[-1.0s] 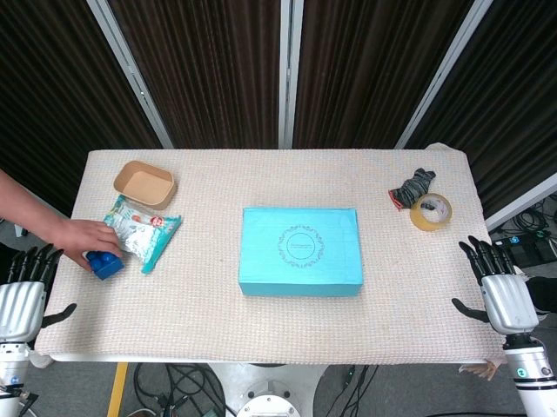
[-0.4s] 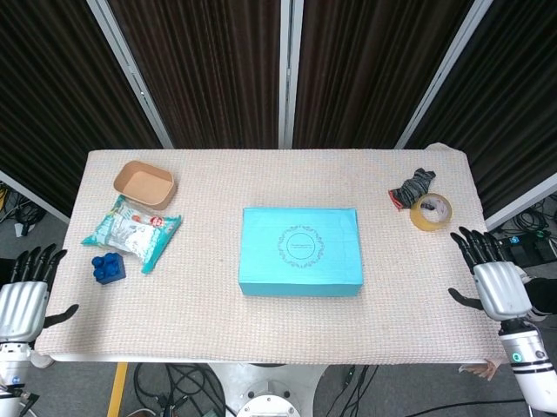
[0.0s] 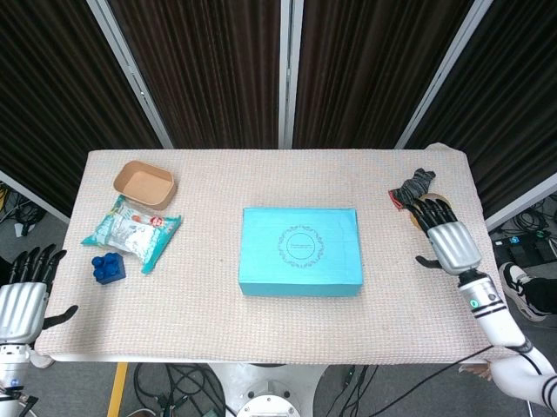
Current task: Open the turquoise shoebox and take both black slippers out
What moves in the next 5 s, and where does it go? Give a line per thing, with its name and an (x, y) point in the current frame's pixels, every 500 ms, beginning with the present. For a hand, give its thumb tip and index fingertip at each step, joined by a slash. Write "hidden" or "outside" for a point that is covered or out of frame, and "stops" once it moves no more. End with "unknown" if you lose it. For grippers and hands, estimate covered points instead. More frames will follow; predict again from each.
turquoise shoebox: (300, 251) (292, 252) (281, 255) (274, 253) (276, 244) (295, 219) (303, 215) (298, 224) stops
left robot hand: (77, 308)/(65, 251) (75, 309)/(63, 253) (78, 309)/(69, 253) (78, 309)/(69, 253) (79, 309)/(69, 253) (81, 307)/(73, 251) (84, 301)/(77, 245) (88, 301)/(83, 245) (84, 308)/(76, 251) (82, 308)/(74, 252) (81, 309)/(71, 254)
right robot hand: (417, 258)/(406, 206) (354, 259)/(332, 214) (348, 277)/(320, 237) (336, 267)/(313, 240) (341, 251)/(328, 228) (359, 212)/(365, 189) (398, 182)/(413, 162) (368, 215)/(368, 175) (311, 275)/(294, 237) (290, 274)/(269, 239) (289, 274)/(267, 242)

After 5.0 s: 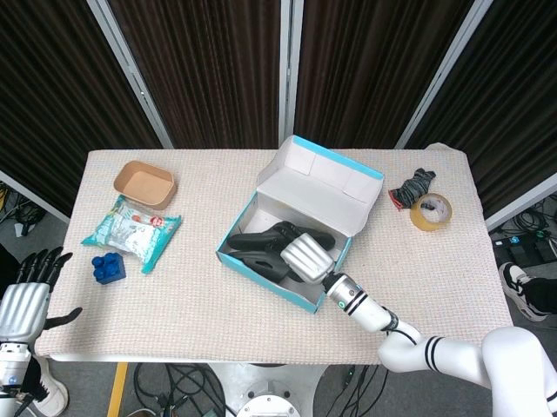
black slipper: (281, 266) (281, 266) (285, 261) (293, 244) (381, 240) (408, 241) (410, 246) stops
black slipper: (281, 240) (281, 240) (282, 243) (284, 250) (285, 251) (285, 251) (285, 251) (285, 251) (285, 251) (292, 245) (283, 229)
left robot hand: (81, 309)/(71, 254) (82, 311)/(72, 255) (89, 304)/(82, 248) (105, 285)/(104, 228) (169, 272)/(181, 227) (217, 260)/(230, 219) (249, 267)/(261, 224) (258, 269)/(270, 225) (265, 270)/(278, 226) (274, 263)/(284, 229) (266, 252)/(271, 219)
right robot hand: (289, 274)/(267, 242) (291, 275)/(271, 241) (293, 271)/(274, 242) (308, 257)/(292, 220) (394, 257)/(384, 215) (419, 255)/(406, 205) (424, 232)/(412, 179) (426, 232)/(415, 177) (432, 233)/(420, 178) (433, 233)/(422, 179) (435, 230)/(426, 176)

